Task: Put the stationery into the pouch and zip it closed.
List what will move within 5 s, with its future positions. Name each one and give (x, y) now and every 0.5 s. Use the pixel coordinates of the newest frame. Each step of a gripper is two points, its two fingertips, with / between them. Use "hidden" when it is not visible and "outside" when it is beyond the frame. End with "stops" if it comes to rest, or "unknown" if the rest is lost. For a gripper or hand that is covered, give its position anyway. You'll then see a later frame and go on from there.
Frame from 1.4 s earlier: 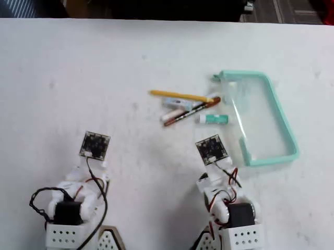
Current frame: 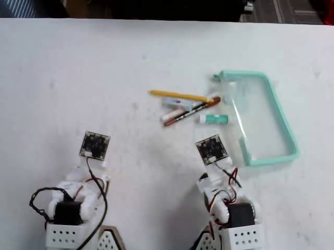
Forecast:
left gripper: (95, 161)/(99, 162) (95, 161)/(99, 162) (91, 150)/(96, 150) (85, 130)/(90, 130) (90, 119)/(95, 120) (101, 113)/(106, 113) (108, 114)/(112, 115) (112, 115)/(116, 116) (112, 115)/(116, 115) (112, 115)/(116, 115) (115, 115)/(119, 116)
right gripper: (204, 169)/(208, 167) (204, 169)/(208, 167) (204, 160)/(208, 158) (201, 146)/(206, 144) (198, 144)/(202, 143) (198, 145)/(202, 143) (196, 147)/(201, 145) (199, 146)/(207, 143) (209, 141)/(221, 137) (218, 135)/(236, 131) (221, 120)/(240, 114)

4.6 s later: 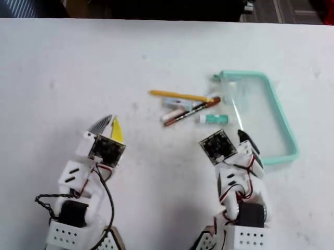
clear pouch with mint trim: (258, 118) (258, 118) (258, 118) (261, 119) (265, 120) (269, 121) (276, 127) (287, 136) (299, 146) (308, 154) (308, 154)
left gripper: (112, 115)/(116, 115) (115, 115)/(120, 116) (119, 116)/(123, 117) (121, 117)/(125, 118) (124, 118)/(127, 119) (126, 119)/(129, 120) stops
right gripper: (220, 134)/(239, 130) (222, 117)/(240, 110) (224, 99)/(241, 91) (223, 90)/(240, 83) (222, 88)/(237, 82) (220, 86)/(234, 81) (223, 93)/(234, 89) (232, 103)/(240, 100) (242, 112)/(249, 109) (249, 120)/(255, 118) (247, 121)/(253, 119)

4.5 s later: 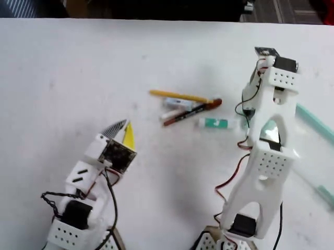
clear pouch with mint trim: (308, 154) (308, 154) (308, 154) (308, 154) (306, 153) (313, 147) (285, 124) (252, 107) (232, 130) (217, 144) (199, 150)
left gripper: (127, 119)/(130, 121) (127, 119)/(130, 121) (127, 119)/(130, 121) (127, 119)/(130, 121) (127, 119)/(130, 121) (128, 121)/(133, 124) (133, 131)/(150, 143) (138, 141)/(165, 163) (135, 143)/(164, 166) (131, 140)/(160, 162) (133, 140)/(164, 165)
right gripper: (249, 120)/(255, 118) (247, 121)/(253, 119) (244, 121)/(250, 119) (235, 116)/(240, 114) (235, 113)/(239, 111) (268, 85)/(273, 84) (295, 54)/(300, 54) (305, 34)/(311, 36) (263, 54)/(272, 55) (239, 56)/(250, 56) (199, 56)/(210, 57)

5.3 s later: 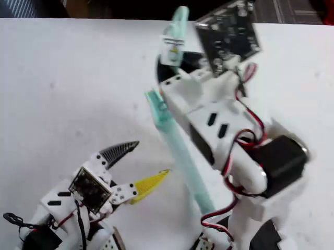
clear pouch with mint trim: (180, 150) (152, 147) (125, 147) (139, 153) (133, 151) (140, 143) (147, 134) (152, 129) (153, 129) stops
left gripper: (139, 141)/(170, 170) (124, 142)/(158, 173) (120, 137)/(158, 168) (103, 134)/(145, 156) (102, 128)/(143, 144) (115, 127)/(149, 139) (127, 127)/(155, 134) (135, 127)/(158, 133) (136, 129)/(156, 134) (137, 132)/(154, 136) (138, 133)/(153, 137)
right gripper: (159, 54)/(170, 52) (120, 54)/(130, 51) (91, 76)/(101, 71) (115, 72)/(128, 69) (124, 77)/(135, 73) (132, 70)/(142, 67) (140, 63)/(150, 61) (152, 55)/(160, 53) (168, 43)/(176, 42) (184, 32)/(192, 31) (197, 24)/(205, 24)

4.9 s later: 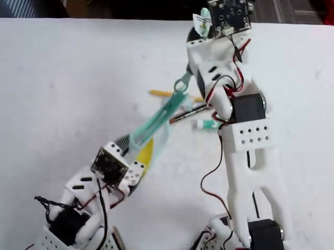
clear pouch with mint trim: (156, 129) (156, 127) (156, 128) (155, 127) (108, 107) (90, 109) (92, 110) (92, 110) (103, 111) (114, 112) (127, 116)
brown and black marker: (193, 113) (193, 113) (193, 113) (193, 113) (193, 113) (193, 113) (193, 113) (196, 113) (198, 109) (200, 106) (205, 97)
green and white glue stick: (214, 124) (214, 124) hidden (214, 124) (214, 124) hidden hidden hidden hidden hidden (215, 141)
left gripper: (138, 133)/(153, 137) (138, 133)/(153, 137) (138, 133)/(153, 139) (136, 132)/(150, 137) (86, 116)/(101, 114) (68, 117)/(84, 111) (73, 117)/(88, 111) (73, 117)/(88, 111) (83, 118)/(98, 113) (93, 119)/(109, 115) (106, 121)/(123, 120)
right gripper: (195, 25)/(203, 25) (204, 20)/(211, 20) (174, 59)/(195, 51) (215, 81)/(244, 69) (188, 107)/(198, 89) (178, 119)/(178, 98) (181, 123)/(178, 103) (183, 120)/(181, 107) (184, 114)/(183, 104) (185, 108)/(185, 100) (189, 95)/(191, 90)

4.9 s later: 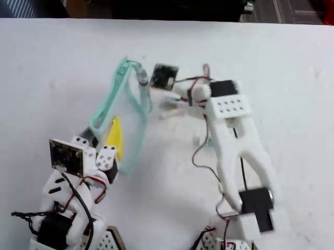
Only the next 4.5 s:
clear pouch with mint trim: (122, 113) (147, 126) (161, 134) (156, 134) (149, 134) (149, 134) (145, 130) (144, 129) (145, 130) (146, 132)
brown and black marker: (202, 103) (217, 74) (192, 70) (135, 94) (121, 95) (115, 94) (121, 109) (129, 118) (132, 116) (136, 114)
left gripper: (101, 119)/(117, 116) (125, 126)/(145, 133) (140, 131)/(162, 144) (135, 131)/(158, 144) (129, 131)/(152, 144) (128, 131)/(151, 144) (124, 131)/(143, 142) (122, 131)/(140, 141) (124, 131)/(144, 142) (126, 131)/(147, 144)
right gripper: (186, 103)/(186, 97) (203, 63)/(209, 59) (177, 54)/(188, 49) (117, 82)/(128, 73) (104, 84)/(115, 76) (98, 82)/(108, 74) (103, 98)/(113, 90) (112, 107)/(121, 99) (115, 106)/(124, 98) (119, 105)/(127, 97)

